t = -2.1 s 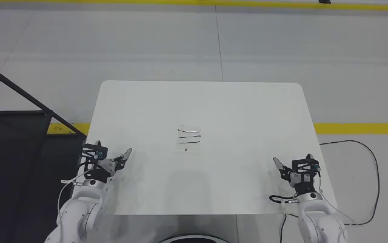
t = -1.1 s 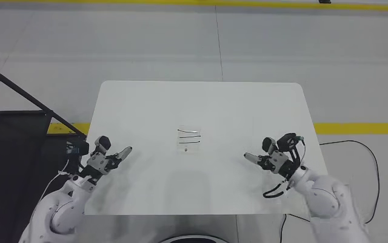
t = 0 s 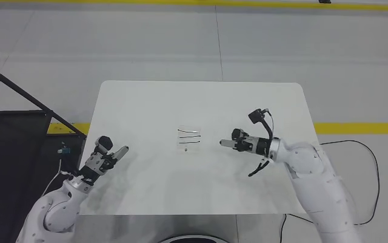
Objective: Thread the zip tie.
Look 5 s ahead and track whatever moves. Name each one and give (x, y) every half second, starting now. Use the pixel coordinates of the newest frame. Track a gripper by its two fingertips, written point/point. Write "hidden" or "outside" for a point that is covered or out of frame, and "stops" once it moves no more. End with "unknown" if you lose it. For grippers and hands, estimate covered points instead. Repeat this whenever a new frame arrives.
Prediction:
black zip tie: (190, 137) (190, 137) (190, 137) (190, 137) (190, 137) (190, 137) (190, 137) (191, 136) (194, 136) (200, 137) (199, 145)
robot's left gripper: (106, 138)/(128, 149) (108, 138)/(127, 147) (111, 139)/(126, 146) (109, 138)/(123, 144) (109, 138)/(123, 144) (109, 138)/(123, 144) (109, 138)/(123, 144) (109, 138)/(123, 144) (109, 138)/(123, 144) (127, 129)/(140, 148) (135, 128)/(141, 150)
robot's right gripper: (221, 143)/(234, 134) (212, 131)/(225, 133) (205, 133)/(220, 137) (197, 130)/(215, 135) (197, 132)/(208, 135) (197, 134)/(205, 136) (197, 135)/(202, 136) (199, 135)/(200, 135) (201, 131)/(201, 131) (210, 136)/(210, 136) (210, 143)/(210, 143)

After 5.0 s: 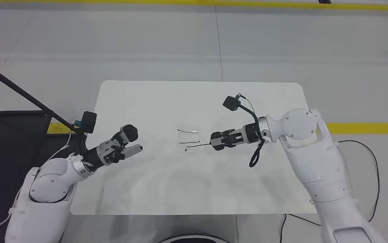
black zip tie: (199, 145) (193, 156) (189, 160) (186, 163) (183, 164) (181, 165) (180, 164) (178, 162) (169, 143) (167, 134) (166, 127)
robot's left gripper: (135, 128)/(141, 150) (157, 134)/(158, 163) (172, 143)/(170, 177) (174, 143)/(174, 176) (180, 145)/(178, 177) (186, 152)/(186, 166) (188, 155)/(187, 164) (186, 158)/(186, 158) (177, 138)/(177, 138) (170, 129)/(170, 129) (168, 119)/(168, 119)
robot's right gripper: (210, 143)/(210, 143) (204, 152)/(204, 152) (196, 155)/(196, 155) (195, 156)/(195, 156) (193, 158)/(193, 158) (190, 158)/(190, 158) (189, 157)/(189, 156) (188, 155)/(188, 155) (193, 154)/(196, 137) (199, 154)/(198, 134) (184, 157)/(187, 135)

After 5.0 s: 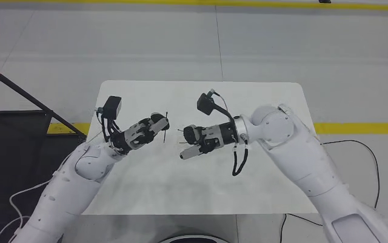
black zip tie: (166, 127) (169, 123) (169, 122) (168, 122) (168, 122) (168, 122) (168, 122) (168, 122) (167, 121) (159, 121) (154, 124)
robot's left gripper: (168, 119)/(168, 119) (170, 114)/(170, 114) (170, 113)/(170, 113) (169, 113)/(169, 114) (171, 110)/(171, 117) (171, 110)/(170, 115) (171, 111)/(170, 113) (170, 111)/(170, 111) (170, 111)/(170, 111) (159, 108)/(159, 109) (156, 113)/(156, 113)
robot's right gripper: (183, 157)/(186, 135) (167, 144)/(170, 132) (166, 138)/(168, 132) (167, 134)/(167, 133) (167, 134)/(167, 134) (167, 135)/(167, 135) (168, 135)/(168, 135) (167, 135)/(167, 135) (167, 136)/(168, 136) (183, 140)/(191, 129) (190, 142)/(204, 131)

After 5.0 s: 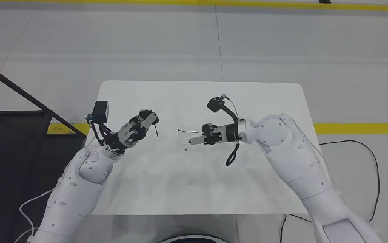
black zip tie: (155, 125) (150, 122) (145, 120) (146, 119) (147, 118) (155, 120) (164, 122) (168, 124) (171, 126) (174, 128) (175, 128)
black zip tie: (190, 143) (190, 143) (190, 143) (190, 143) (192, 142) (198, 139) (204, 137) (202, 135) (200, 133) (198, 132) (195, 132)
robot's left gripper: (156, 113)/(156, 113) (144, 109)/(144, 110) (142, 109)/(142, 109) (143, 108)/(143, 108) (142, 107)/(142, 107) (144, 107)/(144, 107) (163, 112)/(163, 112) (165, 112)/(165, 112) (174, 118)/(174, 118) (173, 120)/(173, 120) (176, 120)/(176, 120)
robot's right gripper: (190, 142)/(204, 131) (191, 146)/(213, 136) (194, 143)/(207, 140) (195, 140)/(203, 139) (197, 139)/(199, 138) (201, 133)/(202, 132) (215, 137)/(216, 137) (213, 137)/(213, 137) (213, 132)/(213, 132) (212, 133)/(212, 133) (207, 133)/(207, 133)

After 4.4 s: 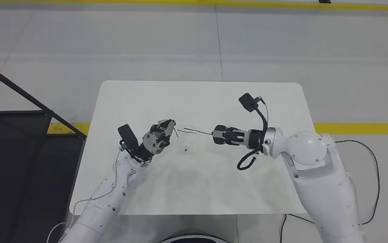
black zip tie: (199, 132) (196, 132) (192, 131) (190, 131) (190, 129) (189, 128) stops
robot's right gripper: (212, 133)/(212, 133) (208, 133)/(208, 133) (205, 133)/(205, 133) (201, 133)/(201, 133) (200, 131)/(201, 131) (200, 129)/(200, 129) (201, 128)/(201, 128) (201, 128)/(201, 128) (201, 128)/(201, 128) (200, 128)/(200, 128) (199, 126)/(199, 126)

